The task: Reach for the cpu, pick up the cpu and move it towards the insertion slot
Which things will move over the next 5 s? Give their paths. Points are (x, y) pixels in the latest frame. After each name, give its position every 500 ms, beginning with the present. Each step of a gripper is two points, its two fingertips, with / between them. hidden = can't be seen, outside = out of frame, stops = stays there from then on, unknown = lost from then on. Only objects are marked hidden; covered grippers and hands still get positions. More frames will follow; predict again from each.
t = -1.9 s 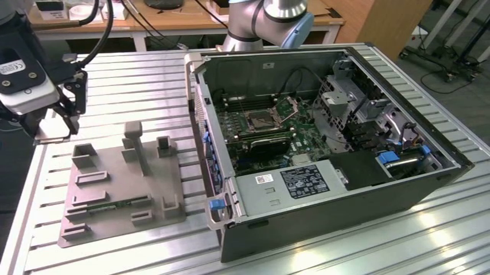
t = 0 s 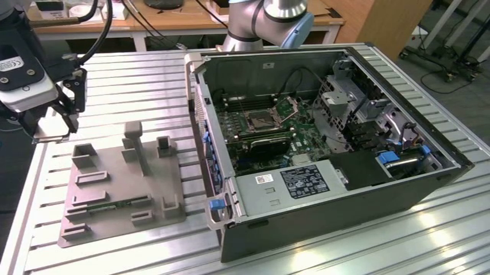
square silver CPU: (52, 129) (52, 129) (51, 128) (51, 128) (50, 127) (49, 126) (48, 124) (47, 122) (45, 119) (43, 117) (43, 115)
gripper: (74, 126)/(40, 129) (74, 126)/(39, 128) (73, 125)/(39, 128) (73, 125)/(39, 128) (73, 125)/(39, 127) (72, 123)/(38, 126) (72, 122)/(37, 124) (70, 119)/(35, 122) (69, 117)/(33, 119) (68, 115)/(32, 117) (67, 113)/(30, 115)

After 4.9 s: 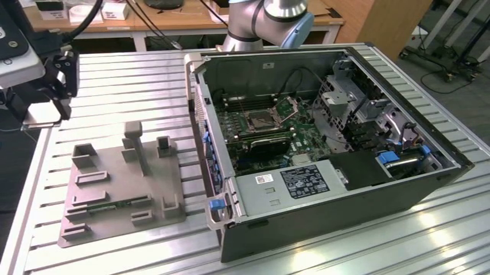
square silver CPU: (43, 115) (41, 114) (40, 112) (38, 110) (37, 108) (36, 106) (34, 104) (33, 102) (33, 102) (35, 101) (38, 101)
gripper: (67, 113)/(31, 116) (66, 111)/(29, 114) (65, 109)/(28, 112) (64, 108)/(27, 110) (63, 106)/(25, 108) (62, 103)/(24, 106) (61, 101)/(22, 103) (60, 100)/(21, 102) (60, 99)/(21, 102) (61, 99)/(23, 101) (65, 99)/(26, 101)

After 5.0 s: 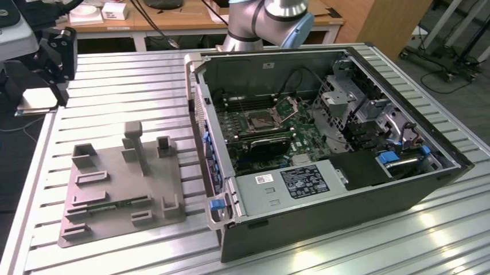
square silver CPU: (38, 101) (43, 101) (47, 100) (52, 100) (57, 100) (62, 99) (66, 99) (71, 99) (76, 98) (82, 97) (87, 96)
gripper: (65, 99)/(26, 101) (69, 99)/(31, 101) (73, 98)/(35, 100) (77, 98)/(39, 100) (82, 98)/(45, 100) (87, 97)/(50, 99) (92, 97)/(55, 99) (96, 96)/(60, 98) (101, 96)/(65, 98) (106, 96)/(70, 98) (111, 95)/(76, 97)

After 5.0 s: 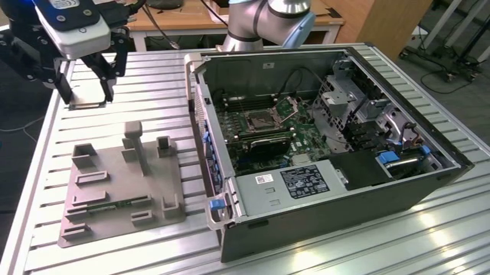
square silver CPU: (87, 96) (92, 96) (98, 96) (103, 95) (107, 94) (111, 94) (116, 94) (120, 94) (124, 93) (129, 92) (132, 92)
gripper: (111, 95)/(76, 97) (116, 95)/(81, 97) (121, 95)/(86, 96) (125, 94)/(91, 96) (130, 94)/(96, 96) (134, 93)/(101, 95) (138, 93)/(105, 95) (142, 93)/(109, 95) (146, 93)/(113, 94) (149, 92)/(116, 94) (152, 92)/(120, 94)

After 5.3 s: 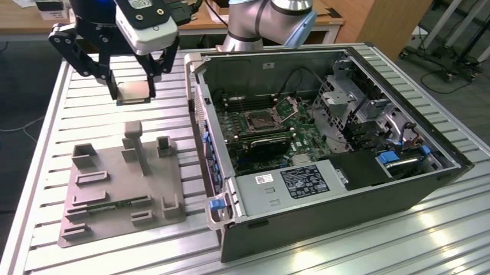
square silver CPU: (133, 92) (136, 92) (139, 92) (142, 91) (145, 91) (148, 91) (151, 91) (154, 90) (157, 90) (160, 89) (164, 89)
gripper: (153, 92)/(121, 94) (156, 92)/(124, 93) (159, 92)/(127, 93) (162, 91)/(131, 93) (165, 91)/(133, 93) (168, 91)/(136, 92) (170, 91)/(139, 92) (173, 90)/(142, 92) (176, 90)/(145, 92) (179, 90)/(149, 91) (183, 90)/(152, 91)

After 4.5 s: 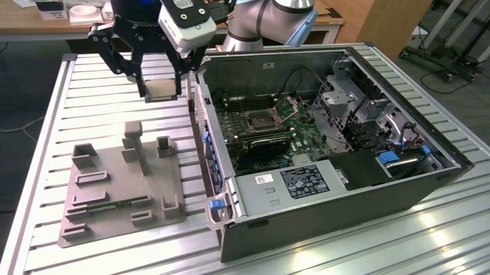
square silver CPU: (160, 89) (164, 89) (168, 89) (172, 89) (176, 88) (181, 88) (185, 88) (190, 87) (194, 87) (199, 87) (204, 86)
gripper: (179, 90)/(149, 91) (183, 90)/(152, 91) (186, 89)/(156, 91) (190, 89)/(160, 91) (194, 89)/(165, 90) (198, 88)/(169, 90) (203, 88)/(174, 90) (207, 88)/(178, 89) (212, 87)/(183, 89) (216, 87)/(188, 89) (220, 87)/(192, 88)

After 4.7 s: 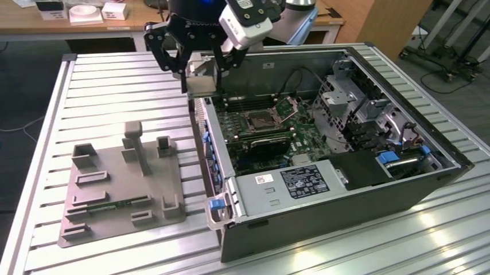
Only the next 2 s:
square silver CPU: (201, 86) (206, 86) (211, 86) (216, 85) (220, 85)
gripper: (218, 87)/(189, 88) (222, 87)/(194, 88) (226, 86)/(199, 88) (232, 86)/(204, 87) (237, 86)/(210, 87)

